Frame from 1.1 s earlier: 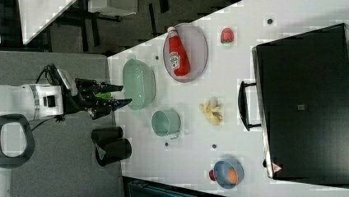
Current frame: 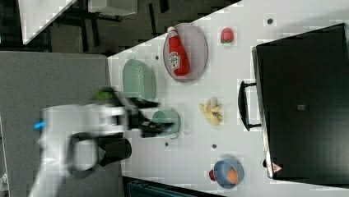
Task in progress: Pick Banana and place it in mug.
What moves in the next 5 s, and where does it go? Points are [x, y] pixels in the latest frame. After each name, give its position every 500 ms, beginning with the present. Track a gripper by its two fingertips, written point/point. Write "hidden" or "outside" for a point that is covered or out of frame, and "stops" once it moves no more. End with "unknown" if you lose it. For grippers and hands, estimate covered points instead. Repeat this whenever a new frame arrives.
peeled plush banana: [212, 112] [212, 112] [211, 111] [198, 109] [185, 107] [171, 105] [148, 114] [133, 122] [143, 125] [154, 128] [161, 125]
black robot gripper: [160, 104]/[174, 124] [186, 108]/[199, 123] [209, 111]/[220, 122] [196, 110]/[205, 118] [183, 109]/[190, 114] [170, 108]/[175, 111] [147, 117]/[153, 120] [134, 125]/[139, 127] [143, 127]/[148, 130] [153, 130]/[157, 133] [151, 125]/[160, 133]

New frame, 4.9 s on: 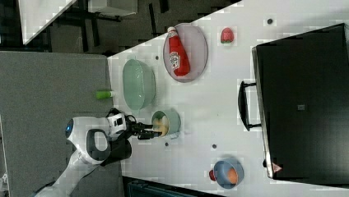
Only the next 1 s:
black robot gripper: [153, 126]/[162, 134] [141, 119]/[153, 129] [120, 105]/[132, 123]

